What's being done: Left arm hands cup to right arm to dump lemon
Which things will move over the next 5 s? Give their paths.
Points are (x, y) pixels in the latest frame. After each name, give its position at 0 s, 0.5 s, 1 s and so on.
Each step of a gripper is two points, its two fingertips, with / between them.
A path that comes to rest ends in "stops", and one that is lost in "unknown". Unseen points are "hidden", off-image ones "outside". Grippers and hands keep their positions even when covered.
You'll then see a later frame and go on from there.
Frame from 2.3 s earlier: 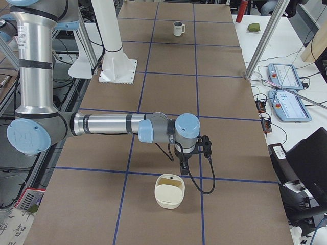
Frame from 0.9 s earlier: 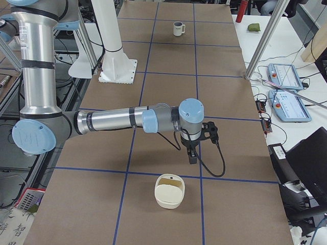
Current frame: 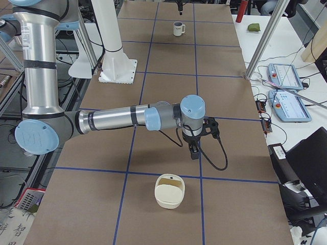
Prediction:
white mug: (178, 29) (178, 29) (178, 29) (180, 28) (182, 26) (185, 25) (196, 26) (203, 33) (209, 39) (206, 44) (203, 49)
robot's left gripper: (179, 13)/(181, 17) (177, 18)/(178, 23) (177, 22)/(178, 26) (178, 24)/(179, 28) (177, 27)/(177, 27) (185, 22)/(185, 22) (196, 19)/(196, 19) (203, 24)/(203, 24) (206, 38)/(206, 38) (205, 42)/(205, 42) (203, 45)/(203, 45)
robot's right gripper: (189, 140)/(193, 157) (189, 138)/(193, 155) (189, 136)/(193, 153) (189, 135)/(194, 152) (190, 134)/(196, 151) (203, 117)/(212, 132) (210, 97)/(219, 108) (208, 79)/(217, 87) (197, 62)/(207, 67) (190, 53)/(199, 58) (189, 54)/(198, 59)

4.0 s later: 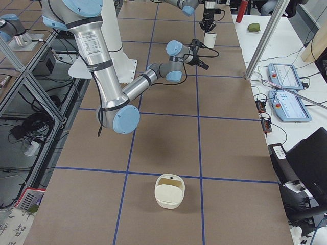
white mug: (209, 40) (206, 44) (203, 49) (200, 53) (197, 54) (195, 55) (194, 55) (193, 56) (193, 56) (197, 65) (204, 79)
robot's left gripper: (206, 38)/(206, 39) (205, 42)/(205, 42) (202, 45)/(203, 46) (196, 50)/(196, 50) (193, 52)/(194, 52) (191, 51)/(192, 52) (191, 51)/(191, 51) (189, 49)/(192, 51) (188, 44)/(196, 47) (197, 37)/(207, 39) (201, 35)/(210, 37)
robot's right gripper: (197, 61)/(207, 67) (189, 53)/(199, 58) (189, 54)/(198, 59) (189, 54)/(198, 59) (189, 55)/(198, 60) (189, 55)/(198, 60) (189, 56)/(198, 60) (190, 56)/(197, 62) (190, 57)/(197, 63) (192, 63)/(199, 69) (199, 77)/(206, 84)

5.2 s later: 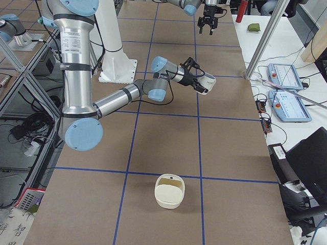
white mug: (206, 84) (197, 110) (188, 136) (185, 144) (182, 152) (180, 158) (181, 157) (181, 157) (178, 158) (176, 158) (177, 162)
robot's left gripper: (201, 35)/(210, 36) (202, 33)/(212, 34) (202, 33)/(211, 34) (202, 32)/(212, 33) (203, 31)/(213, 32) (204, 30)/(214, 31) (204, 30)/(214, 30) (205, 29)/(215, 29) stops
robot's right gripper: (201, 84)/(207, 92) (199, 104)/(203, 114) (186, 133)/(189, 148) (178, 148)/(178, 165) (179, 150)/(177, 166) (182, 146)/(178, 159) (185, 148)/(180, 157) (185, 149)/(180, 154) (181, 152)/(176, 155) (181, 153)/(175, 153) (181, 157)/(176, 156)

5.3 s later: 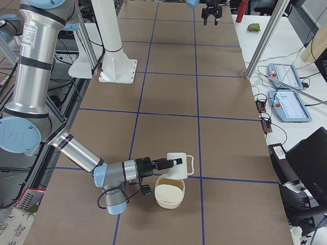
white mug: (178, 165) (177, 164) (176, 162) (175, 161) (175, 159) (174, 158) (173, 158) (173, 157) (179, 155) (194, 144) (220, 124)
robot's right gripper: (183, 160)/(178, 159) (184, 160)/(178, 158) (181, 158)/(176, 155) (179, 157)/(173, 152) (178, 156)/(173, 151) (179, 152)/(174, 152) (177, 149)/(174, 154) (172, 147)/(171, 158) (173, 148)/(174, 163) (193, 135)/(193, 151) (222, 114)/(222, 131)

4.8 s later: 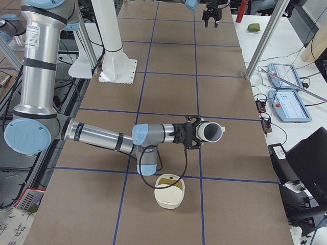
white mug: (209, 132) (231, 115) (243, 100) (231, 87) (220, 73) (211, 64) (207, 61) (204, 59) (203, 58) stops
robot's left gripper: (207, 29)/(216, 28) (207, 29)/(215, 29) (207, 29)/(215, 29) (206, 30)/(214, 31) (204, 34)/(211, 35) (201, 37)/(208, 38) (197, 40)/(203, 41) (200, 42)/(206, 43) (201, 44)/(207, 45) (201, 47)/(206, 48) (198, 51)/(202, 52)
robot's right gripper: (207, 124)/(207, 141) (233, 108)/(235, 124) (240, 103)/(245, 114) (232, 92)/(237, 99) (218, 75)/(222, 79) (209, 67)/(212, 69) (205, 63)/(208, 64) (202, 62)/(205, 63) stops

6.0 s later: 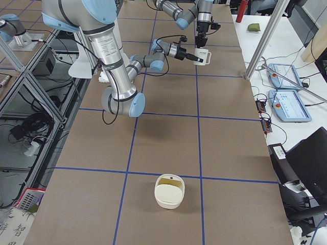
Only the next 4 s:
white mug: (201, 57) (201, 57) (204, 55) (206, 53) (217, 42) (227, 31) (228, 22) (216, 18) (198, 16)
robot's left gripper: (198, 53)/(200, 54) (199, 53)/(200, 54) (200, 53)/(200, 53) (203, 50)/(204, 50) (214, 40)/(214, 40) (224, 27)/(225, 27) (226, 17)/(226, 17) (216, 13)/(216, 13) (198, 13)/(198, 13)
robot's right gripper: (200, 60)/(203, 61) (200, 60)/(203, 61) (200, 59)/(203, 60) (199, 59)/(202, 61) (199, 58)/(202, 60) (205, 56)/(210, 59) (213, 60)/(219, 69) (209, 66)/(213, 77) (208, 76)/(209, 89)

